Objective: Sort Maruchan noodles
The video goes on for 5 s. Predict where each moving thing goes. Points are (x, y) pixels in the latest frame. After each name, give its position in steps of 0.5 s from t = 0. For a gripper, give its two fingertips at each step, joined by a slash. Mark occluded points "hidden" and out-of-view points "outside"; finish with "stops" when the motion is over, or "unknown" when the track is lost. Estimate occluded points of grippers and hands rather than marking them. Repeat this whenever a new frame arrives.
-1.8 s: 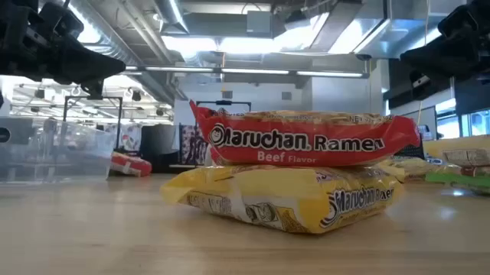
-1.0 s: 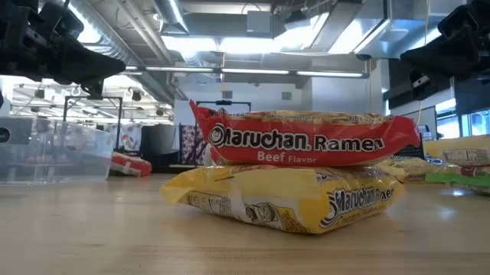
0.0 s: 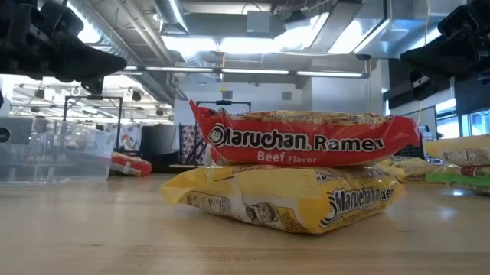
red ramen packet: hidden hidden hidden hidden hidden hidden hidden hidden hidden (261, 75) (251, 79)
robot's left gripper: (126, 63)/(125, 62) (127, 23)/(127, 21) (168, 36)/(168, 35) (211, 69)/(211, 68) (214, 120)/(214, 119) (219, 155)/(219, 154) (227, 154)/(227, 154) (241, 139)/(241, 138) (235, 126)/(235, 126) (211, 98)/(211, 98) (200, 110)/(199, 109)
robot's right gripper: (405, 59)/(405, 59) (392, 40)/(392, 40) (355, 60)/(355, 60) (334, 85)/(335, 89) (318, 120)/(327, 140) (298, 143)/(310, 164) (270, 140)/(282, 161) (259, 126)/(266, 142) (265, 122)/(266, 126) (262, 76)/(263, 77) (242, 58)/(244, 59)

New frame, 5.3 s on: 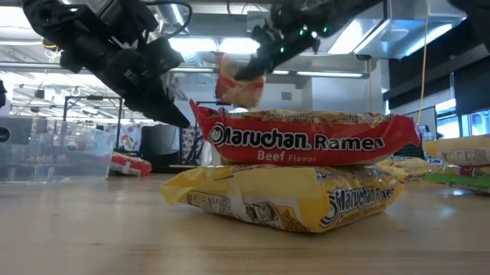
red ramen packet: (240, 82) (242, 109) hidden hidden hidden hidden hidden hidden hidden hidden hidden
robot's left gripper: (189, 126)/(188, 125) (191, 125)/(191, 124) (197, 119)/(196, 119) (197, 118)/(197, 118) (197, 118)/(197, 118) (197, 118)/(197, 118) (197, 118)/(197, 118) (198, 97)/(198, 96) (182, 102)/(181, 100) (187, 112)/(186, 110) (197, 112)/(197, 110)
robot's right gripper: (235, 78)/(236, 78) (234, 118)/(235, 119) (235, 131)/(236, 131) (236, 140)/(238, 140) (237, 143)/(240, 142) (238, 139)/(242, 137) (268, 83)/(268, 87) (317, 72)/(306, 89) (419, 71)/(398, 101) (452, 52)/(436, 92) (408, 111)/(412, 159)

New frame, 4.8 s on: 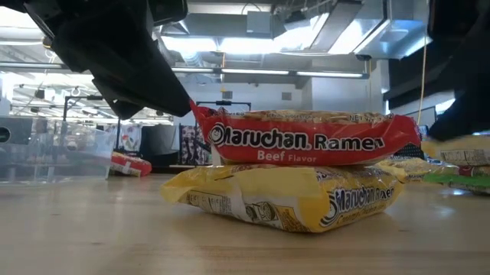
red beef ramen packet: (305, 138) (312, 138) (314, 136) (312, 127) (312, 113) (312, 99) (291, 47) (275, 43) (263, 27) (251, 15) (247, 13)
robot's left gripper: (188, 110)/(188, 108) (210, 134)/(210, 132) (235, 138)/(235, 137) (243, 136)/(243, 134) (248, 131)/(248, 130) (212, 93)/(212, 92) (208, 59)/(207, 58) (224, 68)/(224, 60) (240, 58)/(243, 41) (244, 38)/(245, 19) (244, 35)/(245, 23)
robot's right gripper: (440, 94)/(435, 135) (361, 118)/(376, 172) (325, 105)/(339, 151) (300, 81)/(310, 121) (298, 89)/(304, 117) (309, 74)/(310, 89) (289, 35)/(290, 42) (284, 33)/(284, 38) (276, 21)/(276, 26) (255, 10)/(256, 15) (251, 10)/(252, 15)

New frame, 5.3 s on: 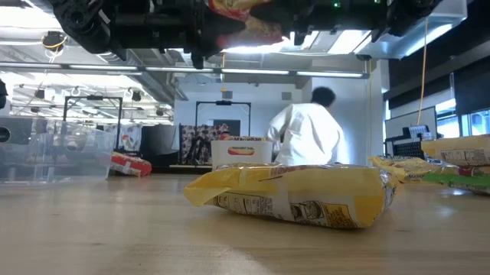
red beef ramen packet: (245, 13) (238, 62) (234, 91) (234, 90) (234, 89) (238, 93) (243, 101) (247, 113) (247, 137) (246, 149) (245, 151)
robot's left gripper: (244, 36)/(245, 27) (234, 86)/(236, 82) (226, 104)/(228, 102) (226, 104)/(227, 102) (227, 103)/(228, 101) (221, 98)/(224, 94) (195, 98)/(196, 95) (197, 103)/(199, 101) stops
robot's right gripper: (250, 9)/(252, 18) (276, 48)/(279, 55) (251, 44)/(254, 52) (231, 71)/(231, 81) (226, 88)/(227, 92) (232, 82)/(232, 84) (245, 74)/(246, 74) (239, 117)/(241, 118) (238, 141)/(239, 140) (237, 142)/(240, 141) (237, 138)/(241, 136)

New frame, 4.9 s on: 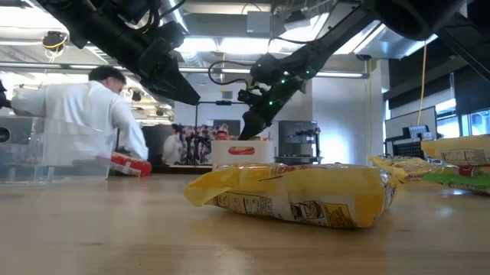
robot's left gripper: (197, 103)/(200, 100) (197, 103)/(200, 100) (198, 102)/(200, 99) (218, 119)/(221, 114) (240, 116)/(243, 106) (248, 119)/(251, 104) (240, 109)/(245, 88) (236, 100)/(238, 76) stops
robot's right gripper: (238, 140)/(242, 137) (238, 128)/(243, 126) (267, 90)/(268, 94) (348, 93)/(346, 101) (407, 79)/(401, 93) outside outside outside outside outside outside

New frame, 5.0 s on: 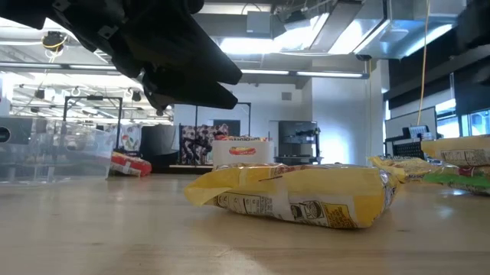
green ramen packet: (469, 180) (469, 180) (459, 182) (447, 184) stops
robot's left gripper: (236, 102)/(239, 79) (236, 102)/(239, 80) (238, 102)/(242, 80) (238, 102)/(242, 80) (237, 102)/(242, 79) (234, 101)/(237, 75) (219, 86)/(219, 46) (309, 29)/outside (448, 109)/outside (430, 186)/outside (439, 193)/outside

